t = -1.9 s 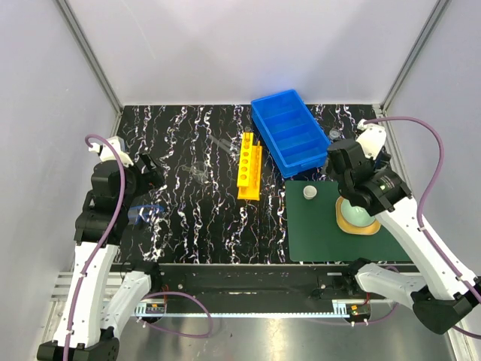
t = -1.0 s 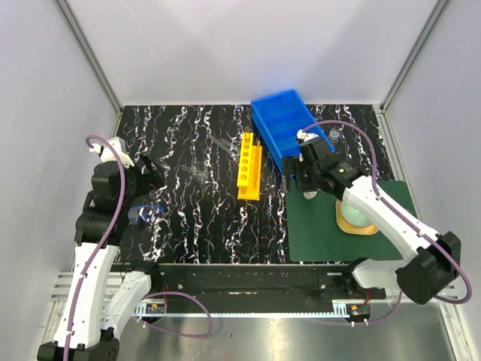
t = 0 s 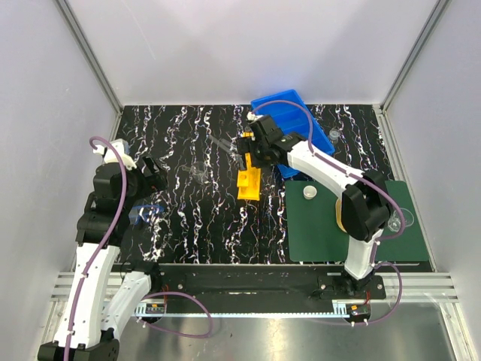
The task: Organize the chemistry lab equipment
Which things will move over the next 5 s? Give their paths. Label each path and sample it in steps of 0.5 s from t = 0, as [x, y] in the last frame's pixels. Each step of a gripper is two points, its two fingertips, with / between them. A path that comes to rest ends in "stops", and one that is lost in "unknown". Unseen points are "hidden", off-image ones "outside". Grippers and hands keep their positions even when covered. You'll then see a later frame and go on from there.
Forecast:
yellow test tube rack: [250, 166] [250, 166] [250, 166] [250, 166] [250, 166] [249, 166] [248, 167] [250, 168] [256, 175] [257, 193] [252, 209]
glass test tube: [232, 147] [232, 147] hidden hidden hidden hidden hidden [231, 148] [232, 147] [235, 144] [239, 140]
robot's left gripper: [139, 180]/[165, 172] [141, 181]/[167, 173] [145, 183]/[170, 176] stops
robot's right gripper: [240, 167]/[263, 163] [236, 165]/[259, 162] [229, 165]/[252, 160] [233, 166]/[255, 163] [234, 170]/[254, 167] [236, 170]/[251, 168] [238, 169]/[249, 168] [241, 170]/[252, 169] [250, 177]/[261, 175] [253, 195]/[264, 192] [251, 214]/[261, 209]

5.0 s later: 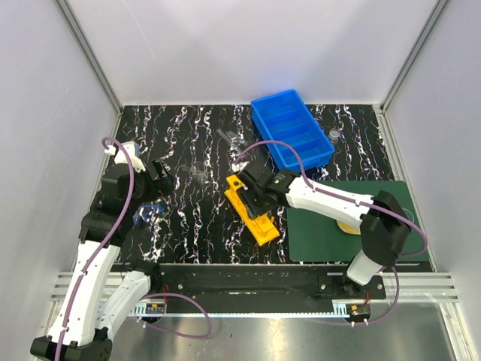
yellow test tube rack: [252, 210] [248, 217] [243, 221] stops
blue compartment bin: [292, 132] [292, 132] [292, 132] [292, 132] [292, 132] [292, 132] [292, 132] [293, 132] [295, 132] [304, 131] [304, 131]
glass test tube: [229, 141] [235, 138] [242, 135] [249, 132] stops
glass test tube: [239, 140] [246, 133] [249, 129] [252, 128] [253, 128] [253, 128] hidden hidden hidden hidden hidden
robot's right gripper: [250, 215]/[260, 210] [249, 222]/[257, 214] [245, 227]/[252, 217] [245, 232]/[253, 220] [245, 236]/[256, 220] [229, 187]/[247, 171] [242, 132]/[263, 126] [231, 132]/[248, 127] [250, 142]/[264, 138] [250, 147]/[263, 144] [251, 148]/[264, 144]

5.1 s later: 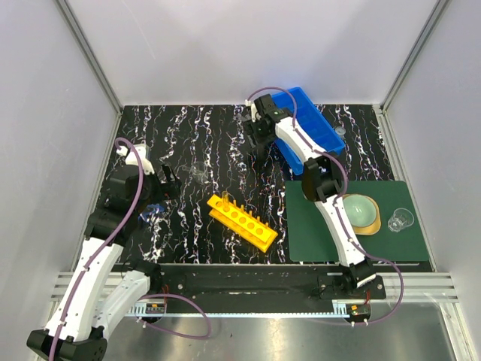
glass test tube: [252, 134] [249, 138] [249, 138] [250, 136] [251, 135] [252, 134] [253, 132] [251, 127] [241, 118] [239, 132] [234, 167]
robot's left gripper: [154, 185]/[180, 182] [156, 186]/[183, 183] [157, 186]/[183, 183] [157, 186]/[184, 184] [157, 186]/[184, 184] [157, 186]/[184, 184] [157, 186]/[184, 184] [156, 186]/[183, 184] [154, 182]/[181, 180] [168, 172]/[189, 168] [207, 167]/[211, 156]
robot's right gripper: [251, 147]/[265, 142] [249, 145]/[263, 137] [252, 138]/[266, 129] [256, 139]/[270, 131] [254, 140]/[268, 133] [255, 140]/[264, 135] [260, 138]/[263, 136] [260, 142]/[262, 141] [249, 129]/[252, 127] [261, 162]/[265, 159] [261, 197]/[265, 194]

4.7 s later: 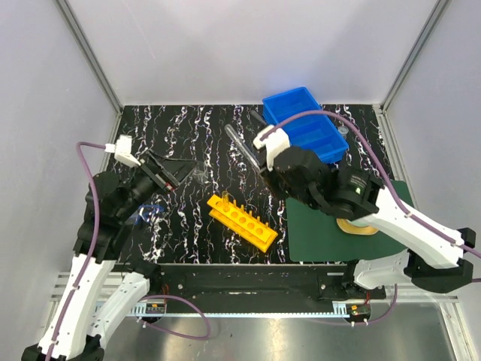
glass test tube: [243, 150] [226, 183] [217, 184] [216, 186] [214, 187] [211, 189] [207, 193] [203, 197] [199, 195] [195, 193] [195, 191]
robot's left gripper: [186, 168]/[198, 161] [212, 165]/[212, 154] [213, 167]/[211, 156] [209, 165]/[208, 161] [208, 166]/[208, 165] [207, 168]/[207, 166] [203, 168]/[202, 167] [193, 173]/[191, 173] [190, 171]/[187, 172] stops
robot's right gripper: [264, 179]/[268, 176] [251, 209]/[255, 205] [243, 212]/[247, 208] [237, 211]/[241, 207] [237, 209]/[241, 205] [215, 225]/[240, 198] [270, 200]/[286, 187] [236, 211]/[252, 202] [217, 214]/[231, 206] [215, 212]/[224, 206] [214, 212]/[220, 209]

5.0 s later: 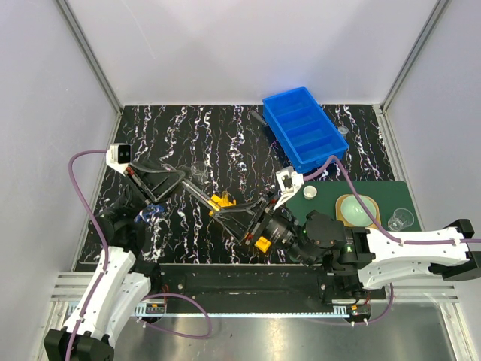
glass test tube: [195, 191] [195, 190] [194, 191] [194, 191] [192, 191] [194, 190] [208, 189] [234, 194] [250, 190] [248, 182] [249, 184]
robot's left gripper: [188, 168]/[185, 169] [187, 168]/[183, 169] [183, 167]/[179, 168] [183, 169]/[179, 170] [182, 169]/[179, 170] [190, 172]/[173, 178] [187, 166]/[187, 172] [178, 179]/[191, 183] [180, 185]/[194, 189] [183, 189]/[196, 193] [184, 192]/[199, 196]
robot's right gripper: [214, 212]/[220, 209] [216, 213]/[221, 209] [217, 211]/[221, 208] [217, 210]/[222, 207] [218, 210]/[221, 208] [217, 210]/[221, 208] [224, 199]/[229, 197] [250, 204]/[256, 201] [251, 198]/[257, 195] [246, 178]/[252, 175] [244, 183]/[249, 181]

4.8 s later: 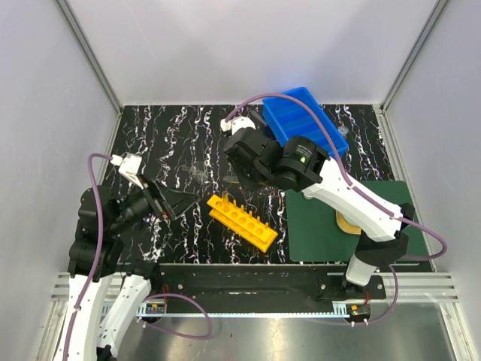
glass test tube: [243, 180] [259, 190] [264, 197] [253, 200] [250, 202] [248, 203] [245, 204] [240, 204] [234, 204] [231, 204] [227, 203]
robot's left gripper: [184, 191]/[199, 194] [184, 192]/[199, 196] [185, 193]/[201, 197] [186, 194]/[201, 198] [187, 195]/[202, 199] [187, 196]/[202, 200] [188, 198]/[203, 202] [188, 200]/[203, 205] stops
robot's right gripper: [241, 181]/[246, 179] [260, 186]/[265, 184] [263, 201]/[268, 198] [251, 201]/[256, 199] [247, 202]/[252, 199] [248, 204]/[253, 201] [246, 207]/[251, 204] [238, 207]/[243, 204] [235, 204]/[240, 201] [232, 204]/[237, 202] [226, 205]/[234, 200]

